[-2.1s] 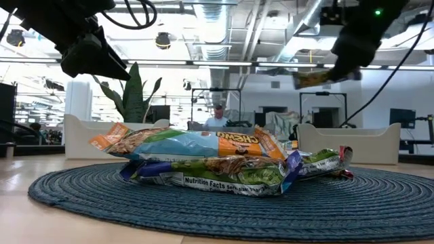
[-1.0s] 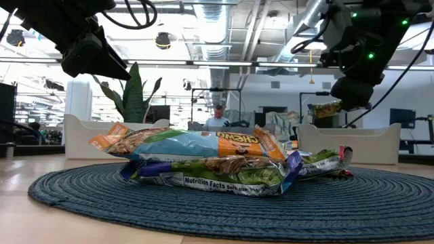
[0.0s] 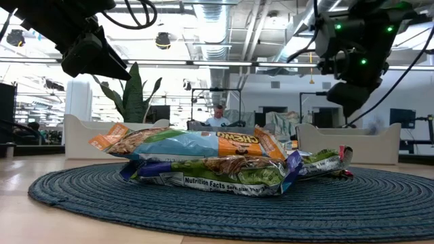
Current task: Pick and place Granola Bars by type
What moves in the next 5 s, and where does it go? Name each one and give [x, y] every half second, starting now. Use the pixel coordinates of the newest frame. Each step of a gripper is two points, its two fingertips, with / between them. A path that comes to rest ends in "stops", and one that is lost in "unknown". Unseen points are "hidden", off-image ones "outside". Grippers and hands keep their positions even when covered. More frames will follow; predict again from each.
green and purple Chewy bar: [213, 174] [213, 174] [213, 174] [213, 174] [213, 174] [213, 174] [211, 171] [208, 168] stops
robot's left gripper: [126, 68]/[129, 78] [134, 71]/[135, 80] [150, 54]/[125, 50] [165, 81]/[136, 80] [193, 97]/[159, 94] [184, 106]/[145, 99] [189, 145]/[161, 154] [189, 149]/[166, 162] [182, 148]/[153, 156] [182, 156]/[156, 163] [182, 154]/[158, 160]
robot's right gripper: [346, 115]/[350, 109] [318, 96]/[325, 90] [304, 53]/[307, 51] [305, 59]/[308, 55] stops

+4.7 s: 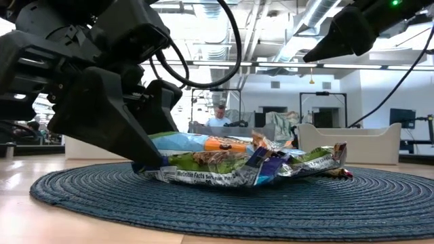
blue and orange Chewy bar: [191, 144] [191, 143] [192, 113] [164, 88] [135, 88] [109, 107] [87, 130] stops
blue and red Chewy bar: [298, 163] [298, 163] [298, 163] [298, 163] [298, 163] [298, 163] [298, 163] [298, 163] [298, 163] [298, 163] [308, 162]
robot's left gripper: [182, 154]/[155, 161] [180, 154]/[161, 159] [183, 117]/[167, 118] [171, 88]/[170, 95] [120, 86]/[120, 92] [115, 96]/[115, 103] [118, 88]/[120, 101] [140, 67]/[143, 77] [114, 33]/[121, 45] stops
robot's right gripper: [305, 60]/[307, 57] [305, 60]/[307, 57] [305, 60]/[307, 57] [305, 60]/[307, 57] [304, 59]/[307, 57] [300, 70]/[303, 68] [298, 75]/[301, 73] [291, 81]/[291, 83] [277, 80]/[276, 85] [285, 142]/[276, 142] [292, 154]/[278, 153]

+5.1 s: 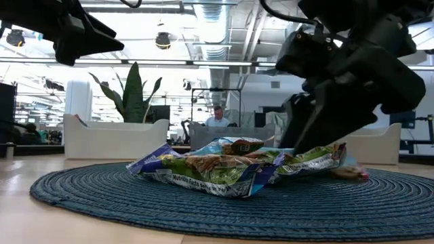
blue and red Chewy bar: [309, 162] [319, 160] [295, 132] [269, 107] [255, 111] [241, 114] [222, 141] [220, 144] stops
blue and orange Chewy bar: [227, 148] [233, 148] [235, 148] stops
green and red Chewy bar: [283, 164] [290, 163] [293, 163] stops
green and purple Chewy bar: [206, 173] [217, 173] [222, 173] [225, 173] stops
round blue woven placemat: [251, 199] [259, 197] [261, 197] stops
robot's left gripper: [116, 35]/[123, 46] [116, 35]/[123, 46] [116, 35]/[123, 46] [116, 35]/[123, 46] [116, 35]/[123, 47] [116, 35]/[123, 47] [116, 35]/[123, 47] [119, 52]/[121, 63] [136, 51]/[130, 57] [195, 51]/[183, 58] [199, 50]/[179, 53]
robot's right gripper: [296, 157]/[280, 156] [310, 169]/[294, 166] [304, 159]/[298, 158] [250, 108]/[248, 106] [231, 109]/[231, 107] [229, 113]/[228, 111] [225, 108]/[225, 100] [247, 83]/[245, 78] [297, 80]/[291, 78] [297, 82]/[297, 77] [302, 82]/[305, 77]

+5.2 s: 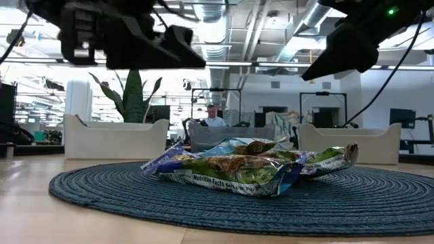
blue and orange Chewy bar: [237, 148] [237, 148] [237, 148] [234, 148] [231, 147] [227, 146] [219, 138] [192, 122] [150, 107] [122, 96] [118, 108]
robot's left gripper: [204, 63]/[181, 64] [243, 123]/[220, 124] [240, 149]/[216, 151] [230, 155]/[210, 156] [227, 156]/[212, 157] [226, 149]/[216, 150] [221, 138]/[215, 139] [195, 117]/[193, 120] [152, 102]/[151, 107] [118, 88]/[119, 93] [118, 91]/[120, 98]

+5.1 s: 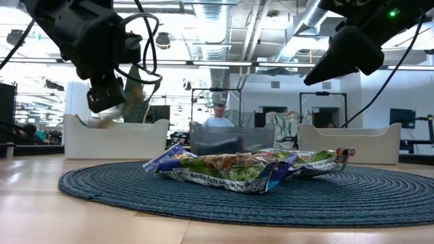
green and red Chewy bar: [292, 163] [292, 163] [292, 163] [292, 163] [292, 163] [296, 163] [291, 151] [264, 124] [247, 117] [232, 117] [227, 138]
robot's left gripper: [118, 90]/[121, 99] [124, 79]/[127, 92] [125, 46]/[127, 62] [127, 47]/[129, 62] [131, 48]/[134, 63] stops
robot's right gripper: [306, 83]/[308, 79] [299, 80]/[300, 78] [273, 130]/[270, 131] [272, 122]/[268, 131] [277, 154]/[273, 160] [284, 169]/[279, 171] [278, 163]/[276, 164] [238, 111]/[237, 111] [224, 106]/[224, 105] [225, 113]/[226, 112] [226, 108]/[228, 105]

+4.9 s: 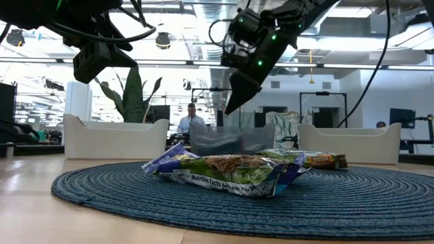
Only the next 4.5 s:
robot's left gripper: [131, 49]/[134, 64] [130, 52]/[133, 67] [139, 35]/[143, 52] [141, 34]/[145, 51] [143, 46]/[145, 63] [162, 75]/[159, 90] [204, 79]/[182, 81] [179, 111]/[157, 112] [170, 132]/[153, 134] [164, 138]/[149, 140]
robot's right gripper: [226, 112]/[228, 110] [248, 90]/[247, 90] [286, 84]/[280, 82] [294, 108]/[291, 108] [294, 125]/[291, 123] [300, 118]/[297, 115] [299, 120]/[297, 118] [283, 128]/[268, 130] [254, 124]/[238, 133] [257, 168]/[241, 169]

